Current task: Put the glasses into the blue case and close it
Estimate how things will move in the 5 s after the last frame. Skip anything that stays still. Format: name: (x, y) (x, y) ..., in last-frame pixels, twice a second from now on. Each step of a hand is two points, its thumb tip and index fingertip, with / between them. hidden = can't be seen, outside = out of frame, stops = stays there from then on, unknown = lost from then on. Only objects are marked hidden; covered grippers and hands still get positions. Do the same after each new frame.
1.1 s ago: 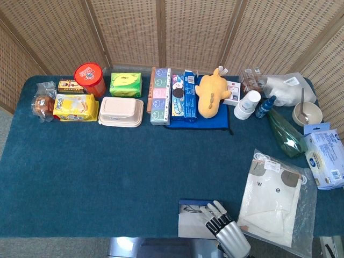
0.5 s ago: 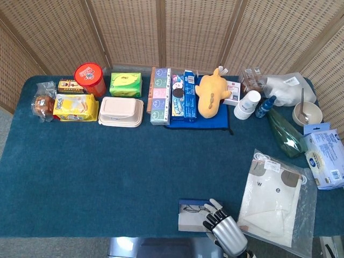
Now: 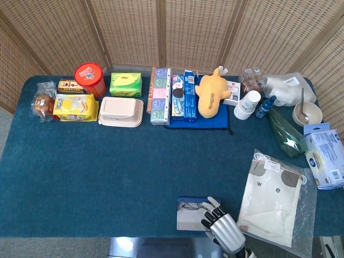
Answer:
blue glasses case: (199, 213) (194, 207) (191, 201) (189, 196) (189, 193) (189, 192) (189, 192) (189, 194) (191, 182) (197, 166) (202, 160)
black-framed glasses: (197, 207) (193, 202) (190, 199) hidden hidden hidden hidden hidden hidden hidden hidden
right robot hand: (206, 232)/(201, 211) (202, 222)/(194, 202) (196, 211)/(186, 196) (192, 198)/(180, 185) (191, 193)/(177, 177) (194, 196)/(177, 176) (199, 201)/(179, 179) (196, 202)/(179, 186) (196, 190)/(182, 176) (201, 174)/(188, 156) (216, 166)/(203, 142)

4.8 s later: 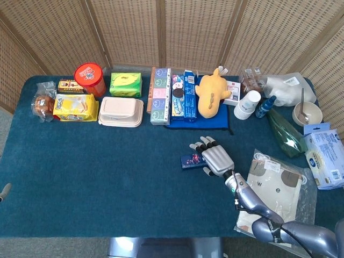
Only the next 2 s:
right robot hand: (205, 169)/(191, 146) (232, 163)/(222, 138) (264, 173)/(259, 150) (289, 187)/(287, 167) (293, 187)/(291, 169)
left robot hand: (9, 185)/(0, 159) (9, 184)/(0, 157) (13, 187)/(6, 159) (20, 191)/(13, 161) (23, 192)/(16, 162)

